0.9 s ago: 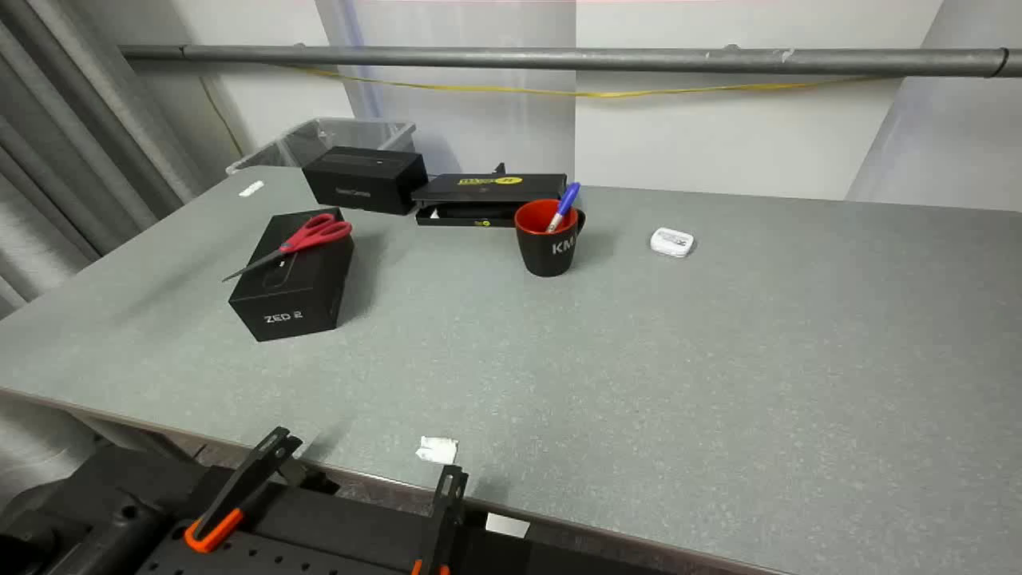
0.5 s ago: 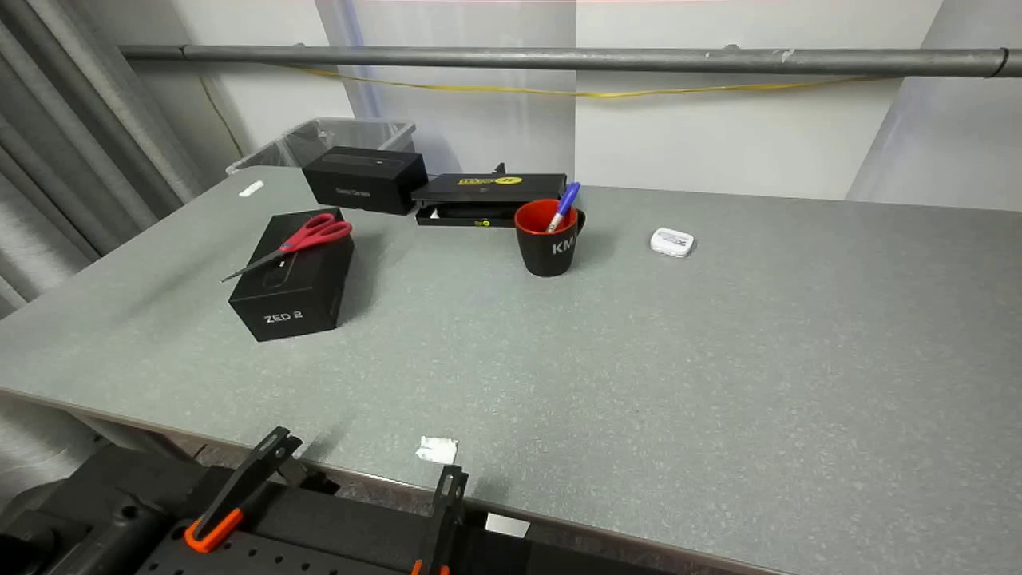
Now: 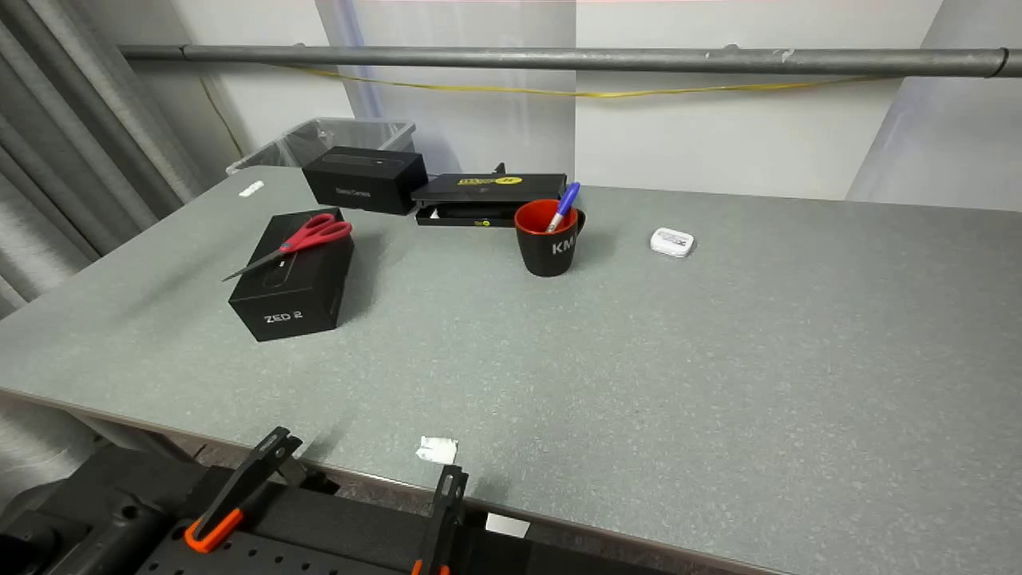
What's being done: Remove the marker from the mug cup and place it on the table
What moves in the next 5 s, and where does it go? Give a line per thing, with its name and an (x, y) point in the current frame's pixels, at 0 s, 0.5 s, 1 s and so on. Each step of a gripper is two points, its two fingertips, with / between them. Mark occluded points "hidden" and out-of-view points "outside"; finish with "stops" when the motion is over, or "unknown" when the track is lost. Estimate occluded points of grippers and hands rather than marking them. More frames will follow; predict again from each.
blue-capped marker: (556, 222) (556, 222) (556, 222) (556, 222) (556, 222) (556, 222) (556, 222) (556, 222) (556, 221) (563, 212) (578, 152)
gripper: outside outside/(464, 8) outside/(467, 12) (539, 124)/(475, 126) (551, 153)/(498, 150) (574, 167)/(529, 162) (587, 194)/(550, 185) (593, 199)/(562, 188) (589, 199)/(576, 194) (598, 182)/(594, 180) (619, 111)/(615, 110)

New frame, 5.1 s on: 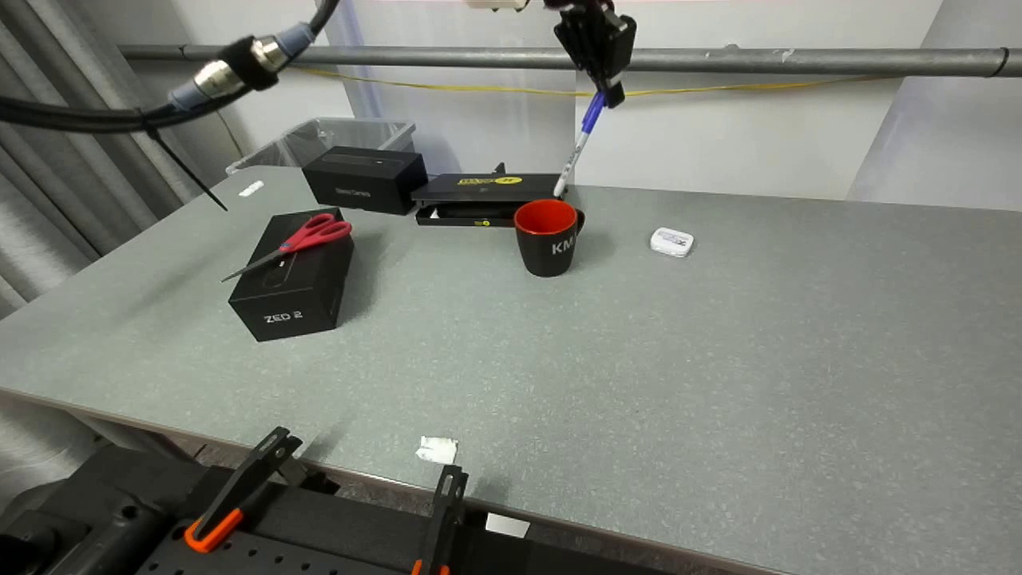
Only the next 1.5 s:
blue-capped marker: (580, 144) (489, 189) (444, 286) (451, 308)
gripper: (617, 102)/(614, 101) (517, 151)/(512, 150) (466, 241)/(462, 242) (464, 248)/(452, 249)

